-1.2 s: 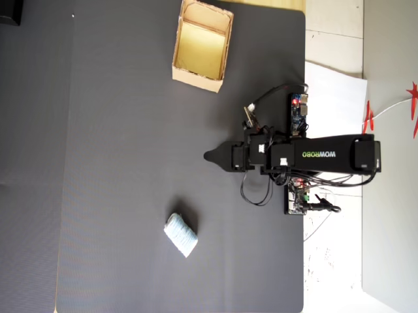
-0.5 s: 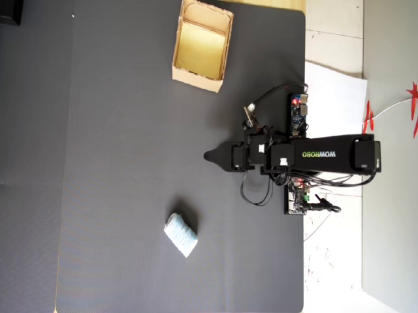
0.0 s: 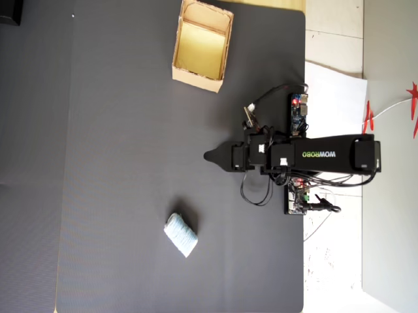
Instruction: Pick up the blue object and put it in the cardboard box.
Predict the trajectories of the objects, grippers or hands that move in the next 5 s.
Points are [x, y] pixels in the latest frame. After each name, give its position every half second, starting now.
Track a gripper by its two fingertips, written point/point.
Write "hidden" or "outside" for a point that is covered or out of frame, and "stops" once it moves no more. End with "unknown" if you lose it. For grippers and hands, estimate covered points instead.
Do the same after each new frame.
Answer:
light blue thread spool: [181, 235] [181, 235] [181, 235] [181, 235] [181, 235] [181, 235] [181, 235] [181, 235] [181, 234] [180, 226] [177, 202]
black robot gripper: [204, 156]/[209, 156] [204, 156]/[209, 156] [204, 156]/[209, 156] [206, 172]/[210, 171] [212, 200]/[216, 197] [213, 230]/[218, 226] [190, 249]/[205, 236] [175, 250]/[195, 234] [174, 243]/[192, 231] [174, 235]/[189, 224] [171, 209]/[185, 202]

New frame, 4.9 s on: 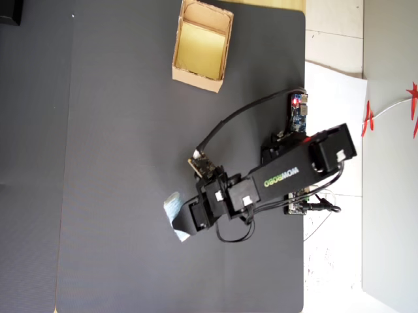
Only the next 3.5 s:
light blue thread spool: [179, 217] [170, 143] [185, 74] [202, 50] [203, 51] [195, 50] stops
black robot gripper: [172, 225]/[187, 216] [163, 144]/[178, 145] [180, 67]/[191, 80] [198, 40]/[205, 58] [204, 37]/[209, 60] [204, 52]/[209, 75] [204, 98]/[209, 111] [204, 143]/[209, 146]

